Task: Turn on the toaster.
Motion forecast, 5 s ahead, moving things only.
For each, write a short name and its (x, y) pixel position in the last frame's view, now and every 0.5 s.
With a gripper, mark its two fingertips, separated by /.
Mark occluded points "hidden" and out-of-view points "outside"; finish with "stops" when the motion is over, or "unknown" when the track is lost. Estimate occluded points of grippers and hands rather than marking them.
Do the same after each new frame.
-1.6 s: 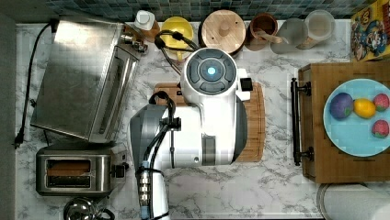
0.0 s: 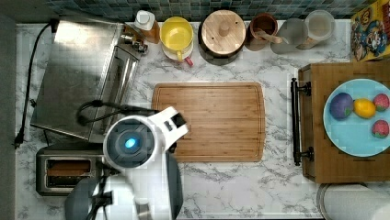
gripper: (157, 142)/(151, 141) (132, 155)/(125, 155) (130, 167)/(124, 167) (137, 172)/(131, 173) (127, 169)/(121, 170) (121, 172)/(116, 173) (128, 170)/(122, 171) (127, 170)/(122, 170) (129, 168)/(124, 168) stops

